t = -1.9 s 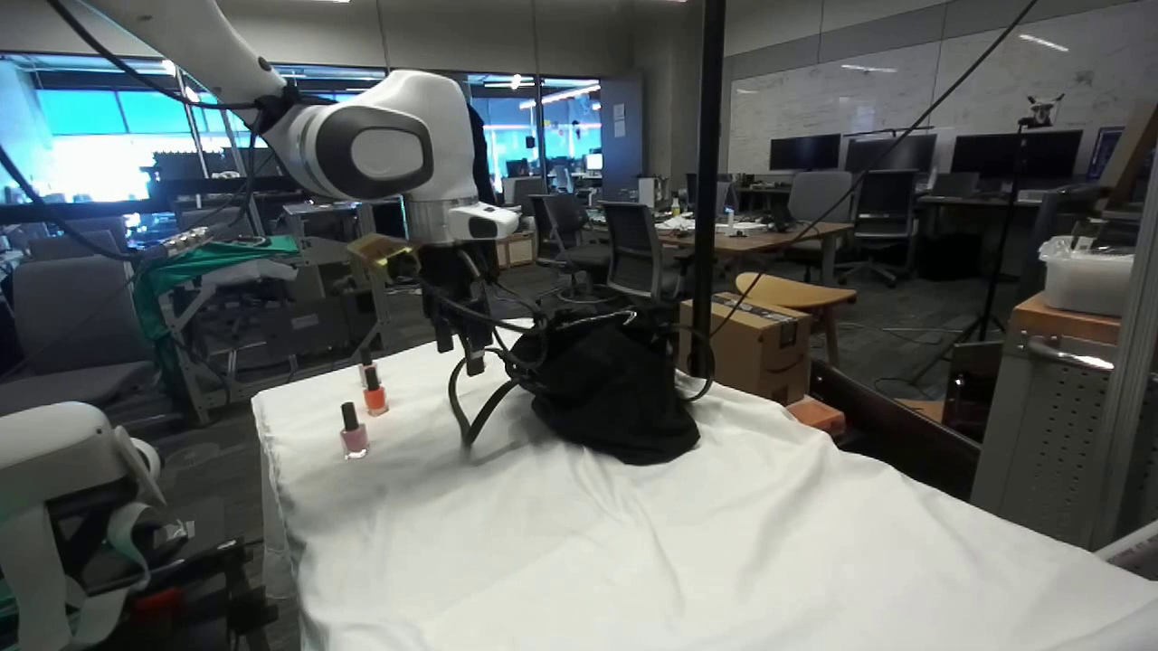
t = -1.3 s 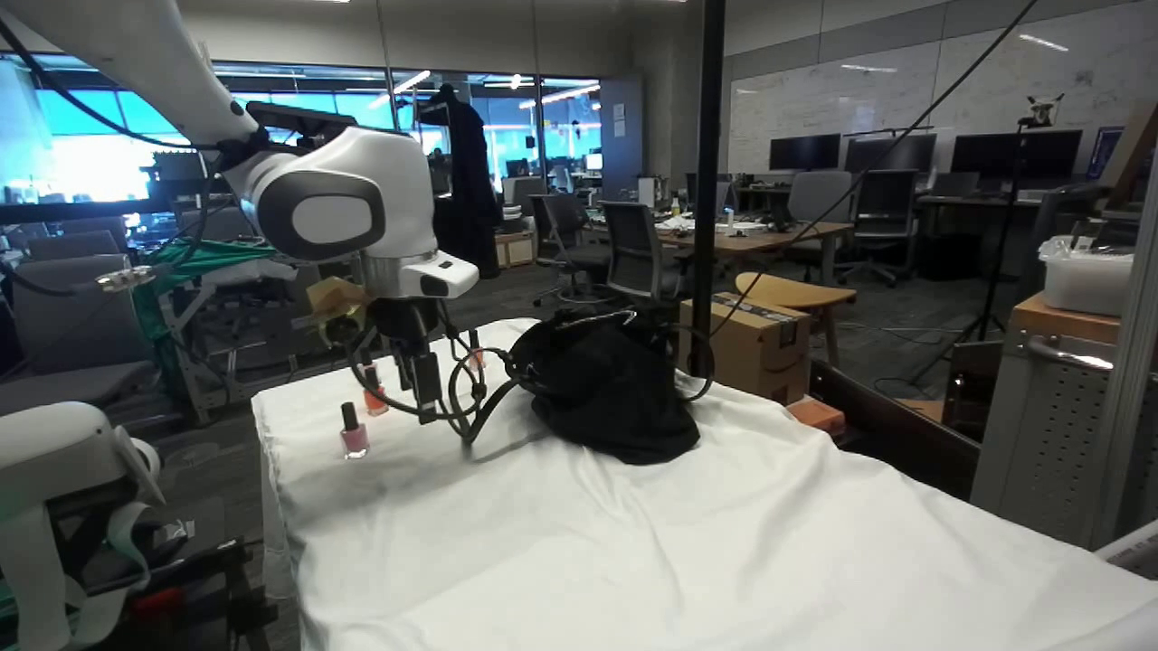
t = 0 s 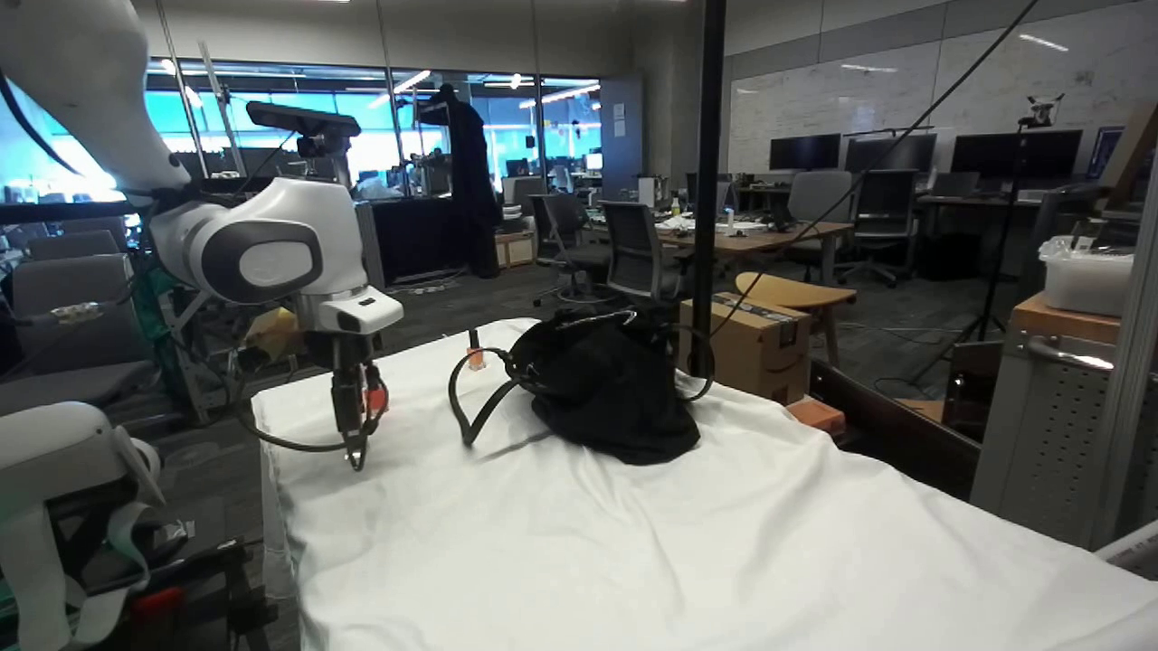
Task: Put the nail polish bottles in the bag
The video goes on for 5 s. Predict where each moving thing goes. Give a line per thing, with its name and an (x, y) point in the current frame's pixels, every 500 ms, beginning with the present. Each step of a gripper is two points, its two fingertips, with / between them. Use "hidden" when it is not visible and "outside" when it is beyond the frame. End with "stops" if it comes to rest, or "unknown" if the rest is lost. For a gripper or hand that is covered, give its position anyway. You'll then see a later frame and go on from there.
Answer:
mauve pink nail polish bottle: (353, 432) (353, 432) (353, 432) (353, 433) (355, 430) (367, 415) (417, 370) (476, 320) (528, 306) (569, 323) hidden
gripper: (358, 445)/(358, 413) (349, 450)/(353, 420) (349, 453)/(353, 422) (350, 453)/(354, 431) (348, 453)/(350, 440) (360, 441)/(362, 429) (419, 394)/(418, 384) (484, 332)/(479, 323) (536, 321)/(527, 314) (585, 337)/(574, 330) (602, 339)/(578, 326)

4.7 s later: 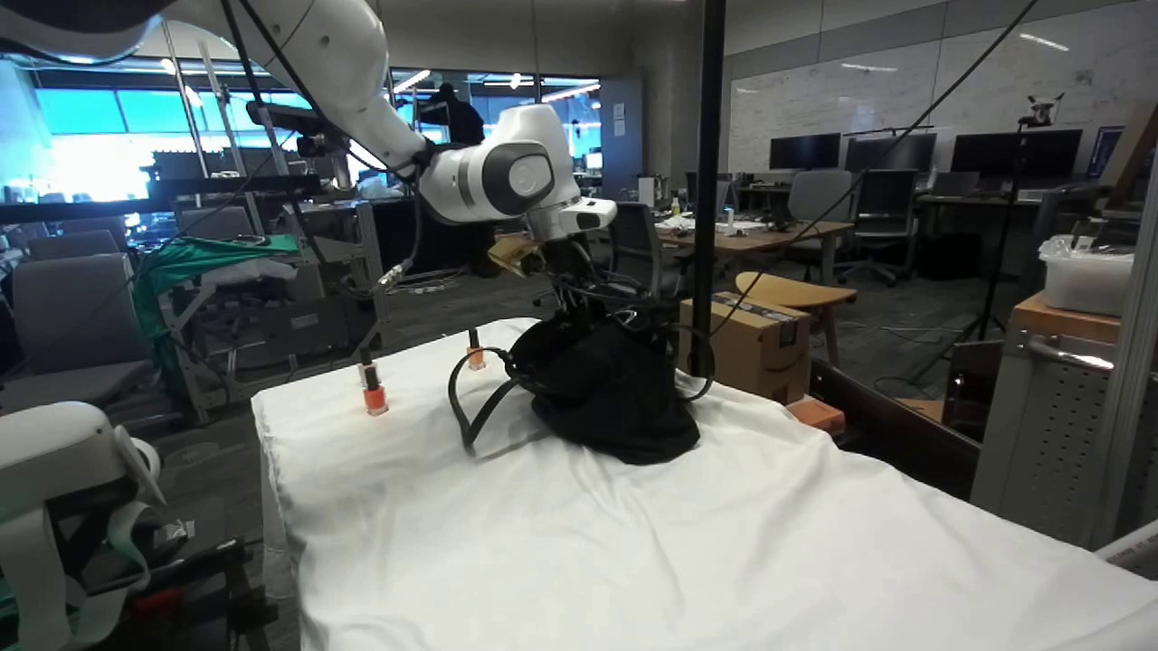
gripper: (597, 340)/(581, 330) (598, 335)/(572, 323) (560, 325)/(534, 315) (508, 324)/(483, 315) (466, 324)/(437, 316) (443, 324)/(411, 317) (450, 331)/(417, 323) (462, 339)/(429, 331) (477, 350)/(444, 344) (485, 352)/(453, 346) (491, 359)/(459, 353)

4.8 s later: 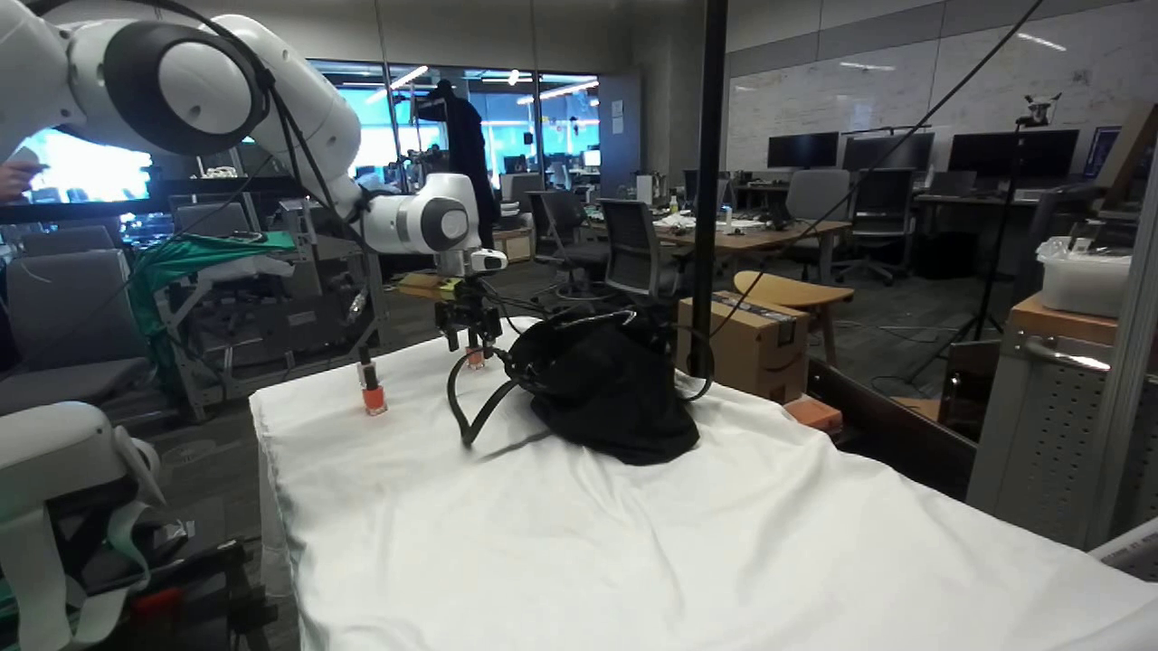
peach nail polish bottle: (476, 351) (476, 351) (476, 351) (477, 349) (484, 340) (513, 312) (542, 289) (565, 302) (587, 314) (596, 318) hidden
gripper: (489, 356)/(457, 350) (496, 358)/(463, 353) (492, 362)/(470, 358) (489, 363)/(475, 360) (498, 352)/(484, 350) (529, 312)/(515, 311) (561, 301)/(546, 299) (586, 321)/(572, 319) (608, 331)/(595, 327) (618, 334)/(606, 328) (626, 329)/(602, 318)

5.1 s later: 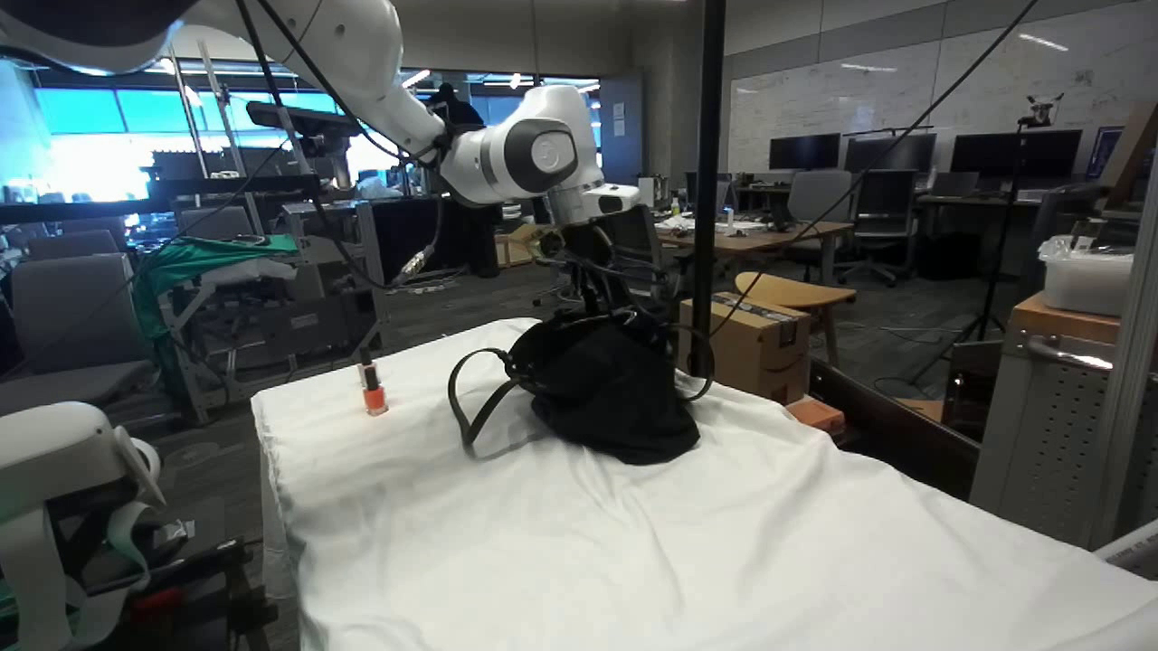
gripper: (622, 328)/(597, 316) (566, 336)/(543, 322) (489, 362)/(469, 346) (415, 397)/(396, 378) (358, 415)/(334, 397) (333, 401)/(304, 387) (348, 391)/(315, 377) (372, 391)/(337, 380) (388, 394)/(353, 384) (396, 399)/(363, 390) (394, 402)/(369, 395)

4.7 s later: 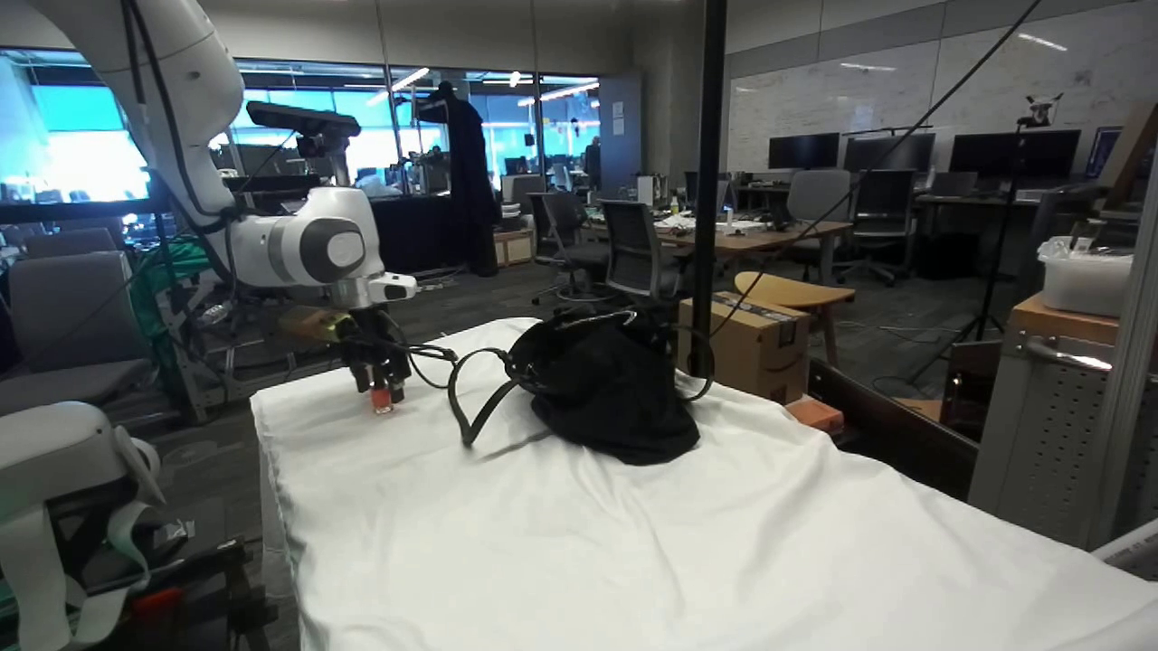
red-orange nail polish bottle: (380, 391) (379, 389) (377, 387) (395, 376) (452, 347) (507, 318) (548, 308) hidden hidden hidden hidden
gripper: (398, 399)/(366, 389) (390, 404)/(370, 398) (384, 405)/(370, 401) (403, 391)/(391, 388) (465, 364)/(453, 363) (525, 329)/(513, 329) (570, 313)/(557, 313) (609, 337)/(595, 337) (620, 337)/(593, 338) (590, 329)/(563, 329) (519, 338)/(497, 335)

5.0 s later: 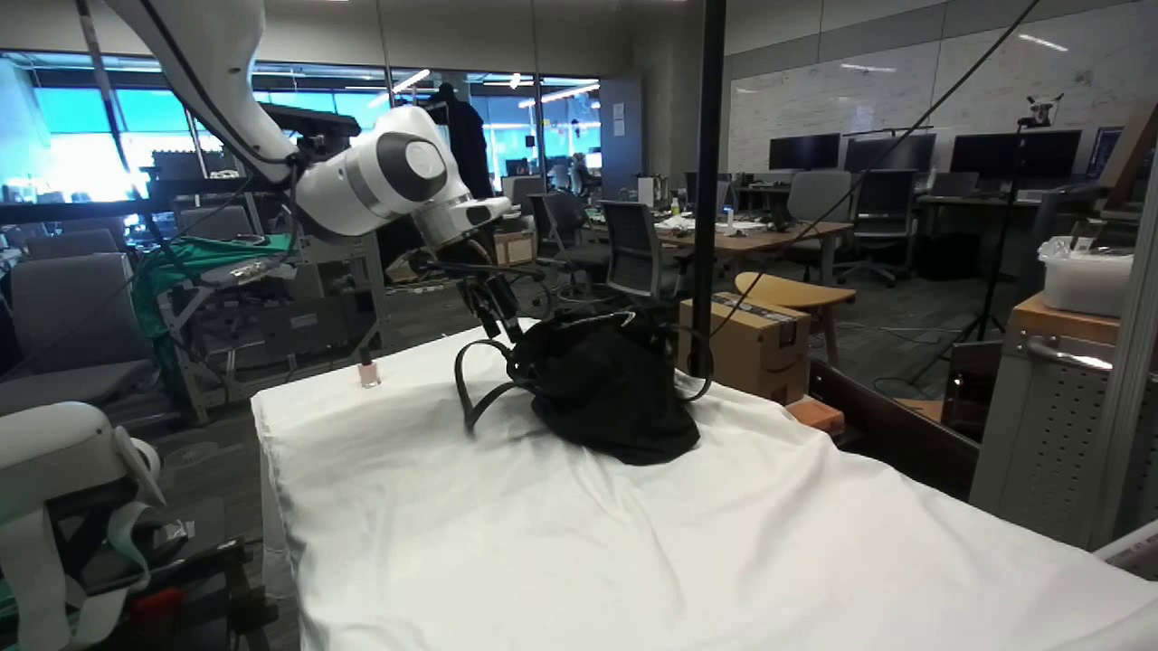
gripper: (519, 338)/(497, 335) (434, 361)/(415, 353) (375, 367)/(351, 356) (352, 367)/(322, 352) (347, 367)/(315, 351) (356, 364)/(322, 351) (370, 363)/(334, 353) (384, 371)/(348, 367) (383, 371)/(347, 369) (378, 376)/(351, 375) (376, 376)/(360, 376)

